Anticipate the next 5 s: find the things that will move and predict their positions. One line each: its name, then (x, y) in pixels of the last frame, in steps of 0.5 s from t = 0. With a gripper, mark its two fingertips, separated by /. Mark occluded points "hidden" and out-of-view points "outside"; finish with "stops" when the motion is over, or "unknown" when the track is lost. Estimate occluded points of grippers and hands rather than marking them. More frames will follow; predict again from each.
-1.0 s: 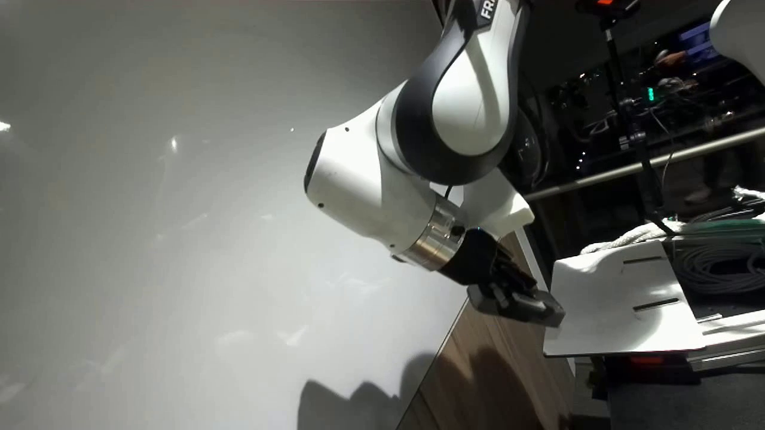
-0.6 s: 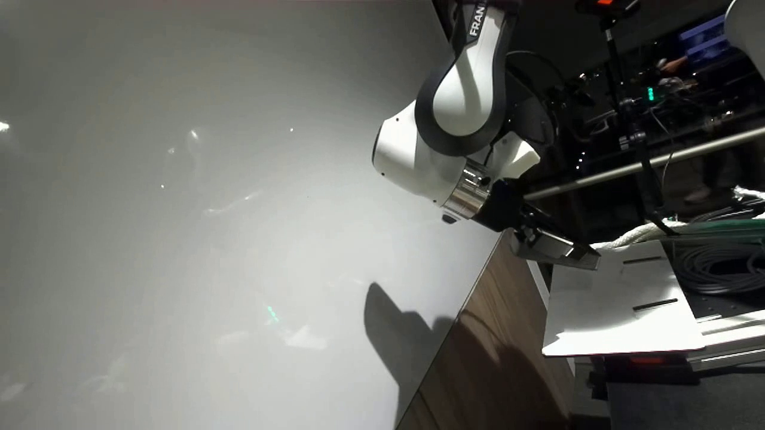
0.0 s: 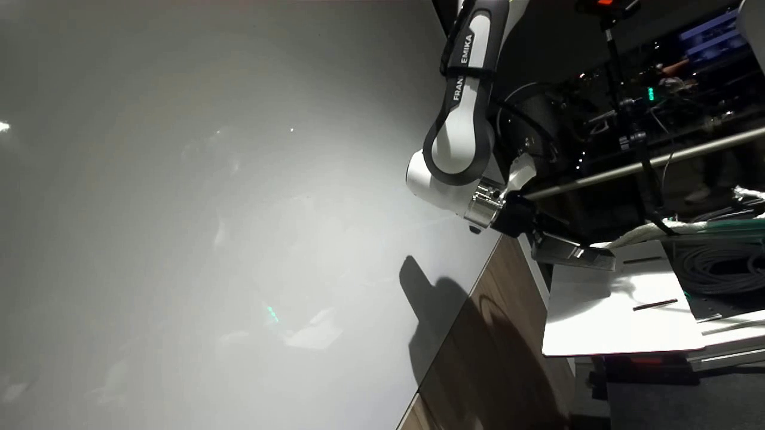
dark rectangular whiteboard eraser: (574, 253) (566, 267) (559, 281) (561, 286) stops
gripper: (589, 244)/(595, 256) (573, 261)/(577, 274) (575, 270)/(578, 283) (577, 270)/(580, 284) (577, 271)/(581, 285) (567, 267)/(571, 292) (538, 263)/(544, 288) (502, 235)/(506, 260) (494, 199)/(494, 221) (513, 182)/(515, 203) (513, 183)/(514, 205)

